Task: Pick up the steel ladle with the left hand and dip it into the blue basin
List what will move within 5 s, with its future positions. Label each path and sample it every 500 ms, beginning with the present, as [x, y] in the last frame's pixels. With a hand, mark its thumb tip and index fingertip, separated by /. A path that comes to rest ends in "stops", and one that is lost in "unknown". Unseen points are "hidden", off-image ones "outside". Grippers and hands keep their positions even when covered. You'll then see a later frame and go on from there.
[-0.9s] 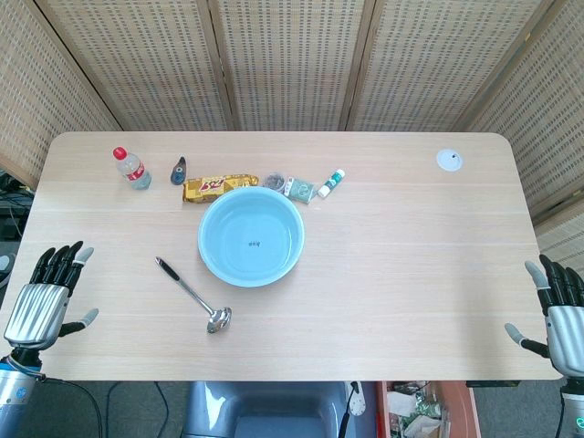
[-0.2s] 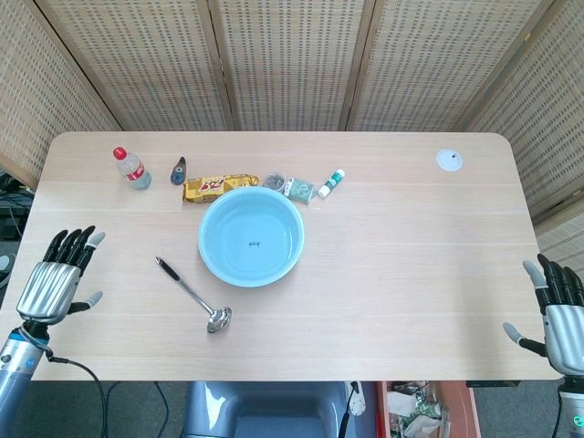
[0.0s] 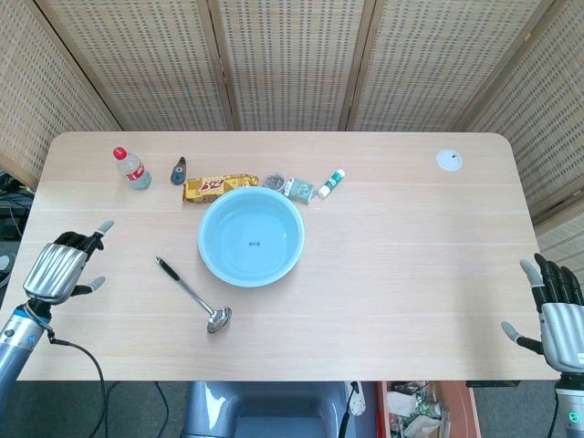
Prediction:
steel ladle with black handle: [194, 296] [194, 296] [194, 296] [194, 296] [194, 296] [194, 296] [194, 297] [191, 295] [194, 291] [204, 264] [220, 234]
left robot hand: [104, 278]/[112, 222] [130, 281]/[155, 246] [154, 278]/[172, 255] [162, 278]/[178, 259] [168, 278]/[183, 262] [172, 278]/[186, 266] [174, 278]/[186, 267] [167, 276]/[176, 264] [166, 273]/[176, 259] [171, 248]/[180, 232] [186, 221]/[195, 206]

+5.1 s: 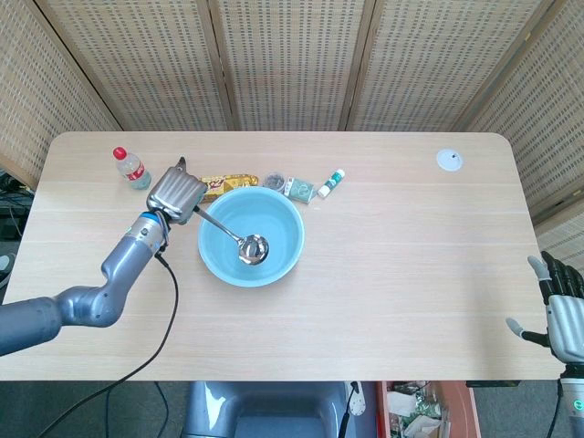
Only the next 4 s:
steel ladle with black handle: [224, 228] [240, 222] [243, 225] [247, 230] [250, 233] [246, 232] [247, 229] [245, 221] [245, 216]
left robot hand: [190, 215]/[199, 201] [215, 208]/[222, 193] [223, 211]/[229, 196] [229, 215]/[235, 201] [233, 218]/[237, 204] [230, 217]/[235, 203] [230, 214]/[235, 200] [225, 208]/[231, 192] [221, 203]/[228, 186]
right robot hand: [507, 319]/[529, 257] [509, 317]/[532, 255] [514, 315]/[537, 253] [516, 314]/[542, 253] [518, 313]/[546, 252] [518, 313]/[546, 252] [517, 313]/[545, 252] [515, 314]/[541, 253] [515, 314]/[540, 253]

